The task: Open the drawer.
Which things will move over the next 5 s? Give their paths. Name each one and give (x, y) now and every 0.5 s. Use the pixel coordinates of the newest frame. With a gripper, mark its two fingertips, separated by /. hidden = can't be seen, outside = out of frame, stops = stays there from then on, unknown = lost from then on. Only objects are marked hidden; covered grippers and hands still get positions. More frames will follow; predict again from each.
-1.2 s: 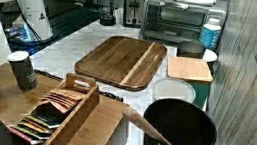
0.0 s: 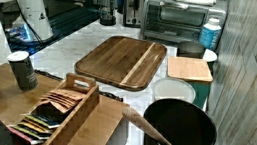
black robot gripper: (120, 13)/(137, 10) (108, 28)/(127, 24) (94, 44)/(116, 37) (93, 56)/(113, 49) (88, 66)/(109, 58) (81, 76)/(104, 68) (75, 85)/(98, 77) (73, 87)/(97, 78) (71, 90)/(94, 81) (71, 91)/(94, 82) (73, 89)/(96, 80)

